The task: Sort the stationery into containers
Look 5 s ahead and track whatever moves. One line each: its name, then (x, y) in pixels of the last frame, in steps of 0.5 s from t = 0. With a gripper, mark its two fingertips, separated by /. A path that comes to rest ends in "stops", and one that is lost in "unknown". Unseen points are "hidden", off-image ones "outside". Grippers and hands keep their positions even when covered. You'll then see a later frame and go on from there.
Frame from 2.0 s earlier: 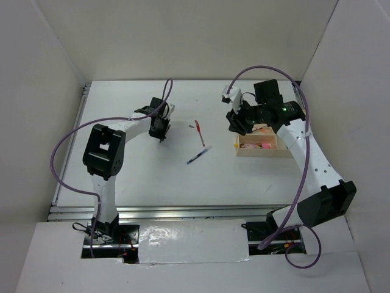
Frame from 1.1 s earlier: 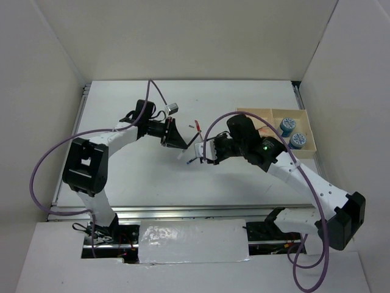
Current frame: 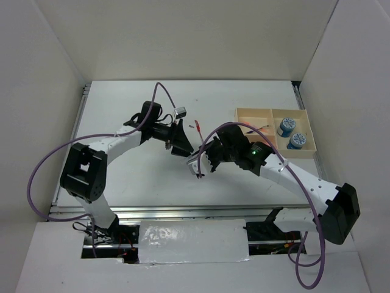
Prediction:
black pen: hidden hidden (256, 120) (255, 124) (255, 128) stops
blue pen with clear cap: (199, 155) (199, 155) (199, 155) (199, 155) (199, 155) (199, 155) (197, 155) (201, 159) (191, 121) (190, 102) (194, 105)
robot's left gripper: (191, 156)/(193, 150) (157, 114)/(162, 108) (166, 131)/(174, 125) (162, 131)/(173, 126) (180, 134)/(191, 140) (187, 152)/(193, 159) (192, 154)/(195, 157) (197, 162)/(198, 163) (176, 104)/(177, 104) (190, 109)/(190, 108) (195, 113)/(195, 112)
robot's right gripper: (200, 149)/(200, 149) (237, 130)/(237, 129) (259, 114)/(259, 114) (256, 125)/(257, 122) (254, 124)/(255, 115) (261, 100)/(268, 92) (263, 108)/(270, 107) (259, 110)/(264, 110) (234, 103)/(237, 104) (203, 97)/(206, 101) (191, 101)/(195, 105)

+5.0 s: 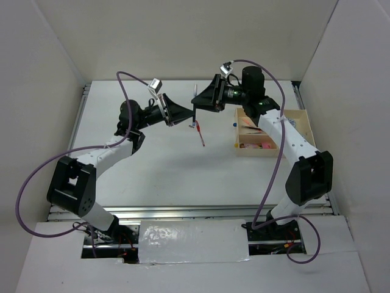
blue pen with clear cap: (194, 105) (197, 105) (237, 89) (256, 107) (254, 118) hidden (253, 118) hidden hidden hidden hidden
robot's left gripper: (195, 113)/(195, 112) (195, 117)/(195, 112) (168, 108)/(176, 102) (168, 126)/(181, 127) (165, 126)/(179, 126) (162, 121)/(179, 120) (141, 122)/(156, 116) (142, 124)/(157, 118) stops
robot's right gripper: (191, 101)/(195, 105) (193, 103)/(193, 104) (239, 80)/(240, 79) (255, 116)/(256, 114) (251, 119)/(251, 118) (251, 121)/(254, 113) (203, 101)/(210, 96) (195, 125)/(201, 121) (195, 128)/(200, 126) (198, 136)/(202, 134) (199, 137)/(201, 136)

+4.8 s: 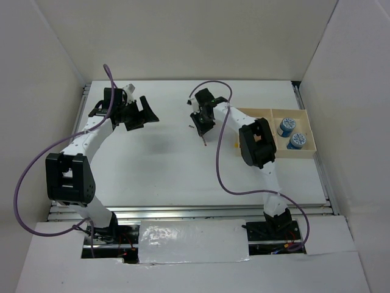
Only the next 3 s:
red pen: (201, 133) (205, 128) (234, 91) (247, 106) (254, 122) (253, 127) (253, 129)
robot's left gripper: (144, 125)/(158, 119) (144, 126)/(158, 120) (149, 128)/(163, 123) (153, 127)/(167, 123) (151, 127)/(165, 123) (147, 125)/(162, 122) (123, 120)/(140, 117)
robot's right gripper: (199, 136)/(202, 134) (201, 136)/(201, 136) (233, 94)/(233, 94) (263, 119)/(263, 119) (258, 123)/(258, 123) (253, 133)/(255, 117) (270, 100)/(288, 87)

